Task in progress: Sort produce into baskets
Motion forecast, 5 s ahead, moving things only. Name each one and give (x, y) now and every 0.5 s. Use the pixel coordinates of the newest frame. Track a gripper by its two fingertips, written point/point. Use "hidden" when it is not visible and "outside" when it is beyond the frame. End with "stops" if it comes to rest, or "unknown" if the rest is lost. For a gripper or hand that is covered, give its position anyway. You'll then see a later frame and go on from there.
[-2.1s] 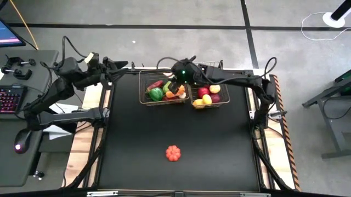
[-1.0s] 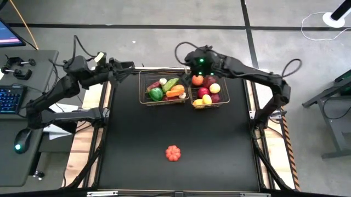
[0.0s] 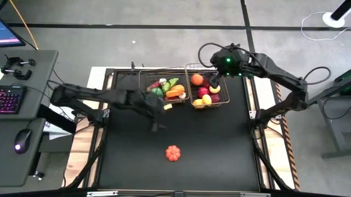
small orange-red pumpkin: (173, 153) (173, 153) (173, 153) (173, 153) (173, 153) (176, 152) (173, 148) (165, 112) (158, 75) (161, 73) (173, 78)
robot's left gripper: (168, 112)/(167, 126) (169, 132)/(167, 145) (176, 142)/(171, 157) (176, 145)/(172, 159) (177, 146)/(173, 160) (180, 144)/(178, 158) (176, 142)/(175, 155) (173, 111)/(174, 123) (155, 71)/(163, 79) (156, 65)/(165, 71) (156, 65)/(166, 71)
robot's right gripper: (204, 75)/(211, 64) (207, 80)/(214, 69) (204, 87)/(209, 77) (208, 93)/(213, 84) (210, 97)/(216, 89) (209, 100)/(215, 91) (209, 100)/(215, 91) (210, 100)/(216, 91) (209, 91)/(218, 83) (207, 94)/(216, 86) (207, 93)/(216, 84)

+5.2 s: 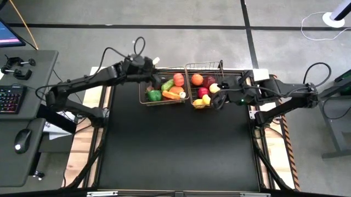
robot's left gripper: (160, 70)/(168, 78) (164, 94)/(165, 105) (142, 93)/(141, 101) (136, 102)/(136, 102) stops
robot's right gripper: (208, 94)/(217, 86) (210, 106)/(217, 96) (216, 106)/(219, 101) (232, 111)/(232, 111) (212, 115)/(212, 115) (212, 111)/(212, 111) (218, 108)/(218, 108) (219, 108)/(219, 108) stops

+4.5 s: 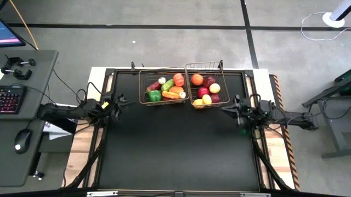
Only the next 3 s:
robot's left gripper: (136, 102)/(136, 102) (136, 103)/(136, 103) (138, 107)/(138, 107) (138, 117)/(138, 117) stops

